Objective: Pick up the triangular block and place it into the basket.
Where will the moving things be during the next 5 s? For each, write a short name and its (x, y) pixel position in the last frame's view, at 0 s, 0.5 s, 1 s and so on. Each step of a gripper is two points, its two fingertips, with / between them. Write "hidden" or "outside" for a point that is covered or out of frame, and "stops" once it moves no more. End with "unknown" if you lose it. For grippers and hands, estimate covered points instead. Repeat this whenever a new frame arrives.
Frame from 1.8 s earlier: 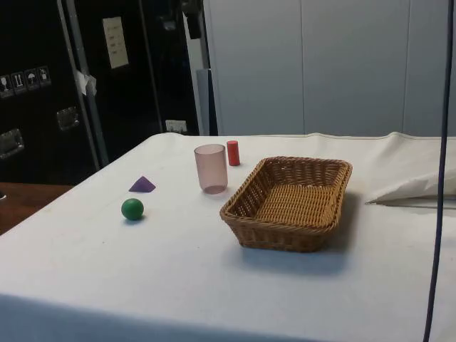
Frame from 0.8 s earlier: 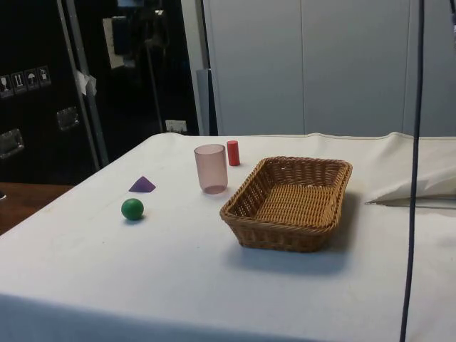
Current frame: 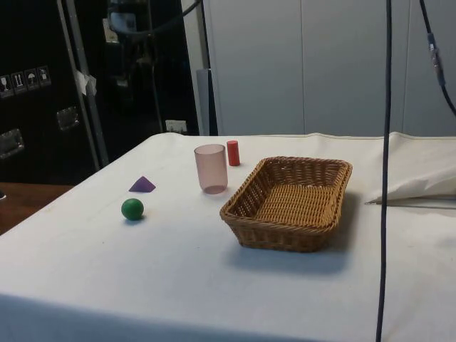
purple triangular block: (142, 185) (142, 185) (142, 185) (142, 185) (142, 185) (142, 185) (142, 185) (142, 185) (143, 185) (143, 184) (141, 171)
black robot gripper: (126, 100)/(148, 85) (113, 118)/(135, 104) (113, 141)/(134, 125) (120, 153)/(140, 136) (127, 161)/(146, 144) (131, 164)/(148, 147) (131, 172)/(148, 155) (131, 181)/(148, 164) (137, 185)/(147, 175) (140, 184)/(146, 179) (138, 171)/(144, 167)

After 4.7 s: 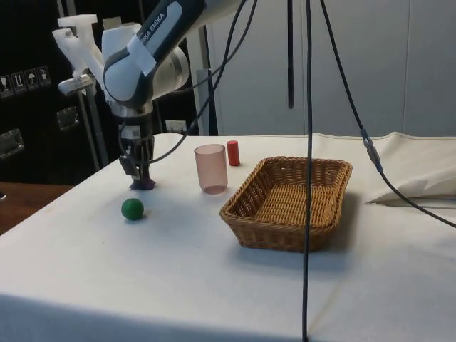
purple triangular block: (142, 184) (140, 163) (138, 142) (147, 127) (160, 114) (178, 106) (196, 102) (215, 105) (234, 120) (254, 136) (274, 159)
black robot gripper: (140, 184)/(145, 179) (137, 163)/(143, 158) (134, 142)/(141, 138) (143, 127)/(149, 123) (157, 114)/(164, 110) (174, 107)/(181, 102) (193, 103)/(200, 98) (212, 106)/(217, 101) (231, 121)/(236, 116) (253, 136)/(256, 131) (274, 161)/(275, 154)

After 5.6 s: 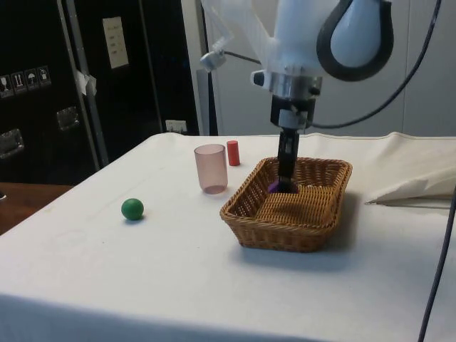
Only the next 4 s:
purple triangular block: (284, 187) (286, 197) (286, 197) (294, 198) (296, 205) stops
black robot gripper: (284, 188)/(285, 182) (286, 199)/(287, 192) (289, 198)/(289, 192) (295, 199)/(296, 192) (297, 197)/(298, 183) (285, 180)/(287, 166) (266, 155)/(270, 143) (242, 138)/(251, 126) (223, 134)/(234, 121)

